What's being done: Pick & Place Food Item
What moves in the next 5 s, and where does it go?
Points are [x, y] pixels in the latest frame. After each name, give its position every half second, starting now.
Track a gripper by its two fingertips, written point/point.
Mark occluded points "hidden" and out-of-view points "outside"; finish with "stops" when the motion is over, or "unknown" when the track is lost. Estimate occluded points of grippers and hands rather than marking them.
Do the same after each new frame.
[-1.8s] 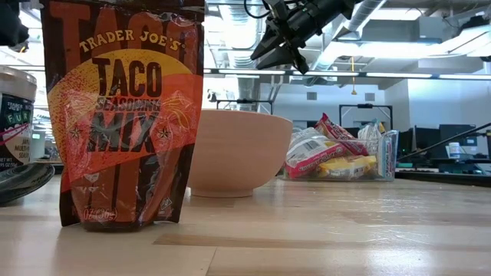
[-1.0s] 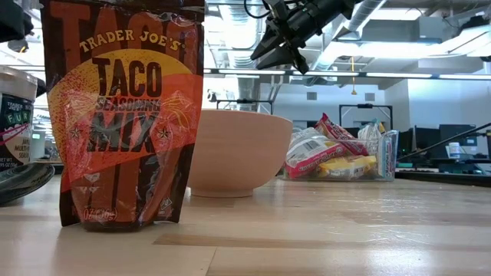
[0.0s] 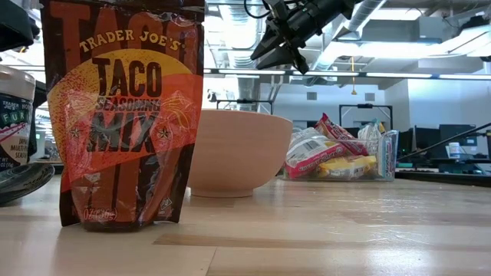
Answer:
furikake seasoning jar: [3, 120] [3, 120] [1, 119] [1, 119] [0, 117] [0, 117] [0, 117] [3, 117] [7, 117] [20, 116] [42, 114]
robot's left gripper: [32, 139]/outside [29, 141]/outside [21, 140]/outside [32, 119]/outside [12, 126]/outside [18, 145]/outside [15, 107]/outside [14, 104]/outside [23, 118]/outside [69, 116]/outside [106, 129]/[75, 120]

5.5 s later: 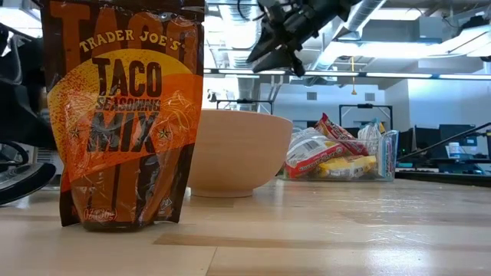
furikake seasoning jar: [63, 111] [65, 111] [67, 112] [70, 116] [72, 121] [73, 122] [73, 122] [73, 122] hidden hidden hidden
robot's left gripper: [100, 143]/[71, 134] [101, 143]/[70, 137] [100, 146]/[70, 140] [102, 151]/[74, 148] [100, 155]/[78, 154] [100, 155]/[79, 154] [100, 154]/[79, 152] [100, 153]/[80, 151] [112, 126]/[92, 112] [145, 44]/[133, 12] [191, 21]/outside

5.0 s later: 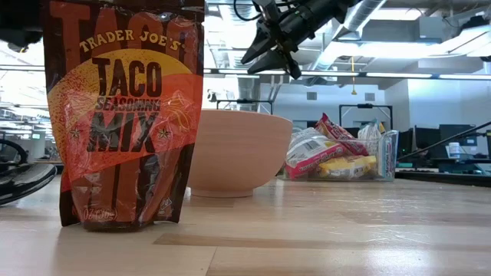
furikake seasoning jar: hidden [188, 27] [198, 37] [199, 31] [200, 25] [225, 17] [242, 15] [244, 18] stops
robot's left gripper: [191, 21]/outside [213, 46]/[209, 12] [218, 54]/[214, 21] [212, 56]/[205, 19] [214, 51]/[207, 12] [240, 34]/outside [268, 24]/outside [266, 33]/outside [262, 40]/[262, 5] stops
robot's right gripper: [243, 63]/[248, 71] [261, 47]/[265, 56] [261, 28]/[263, 32] outside/[249, 0] outside outside/[247, 5] outside/[253, 12] outside/[243, 28] outside/[243, 27] outside/[240, 21] outside/[240, 21]

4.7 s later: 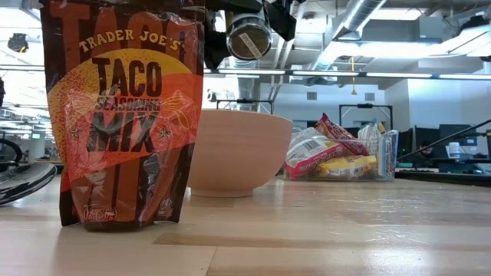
furikake seasoning jar: [246, 19] [246, 19] [248, 20] [249, 24] [249, 28] [249, 30] [249, 31] [249, 31] [249, 34] [249, 38] [259, 17]
robot's left gripper: [262, 40]/[262, 5] [262, 44]/[262, 4] [250, 52]/[249, 6] [218, 54]/[216, 15] [200, 25]/outside [180, 3]/outside outside outside stops
robot's right gripper: outside/[240, 21] outside/[241, 21] outside/[242, 23] outside/[244, 29] [239, 3]/[244, 33] [238, 8]/[244, 36] [238, 8]/[244, 36] [238, 8]/[244, 36] [238, 9]/[244, 37] [237, 17]/[246, 44] outside/[244, 24]

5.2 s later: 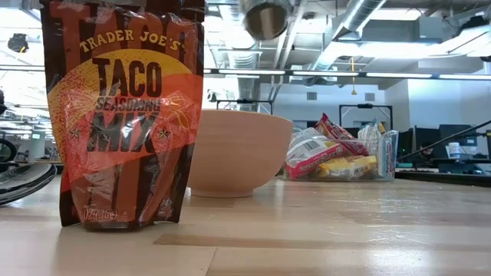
furikake seasoning jar: [265, 6] hidden [319, 0] hidden hidden hidden hidden hidden hidden hidden hidden

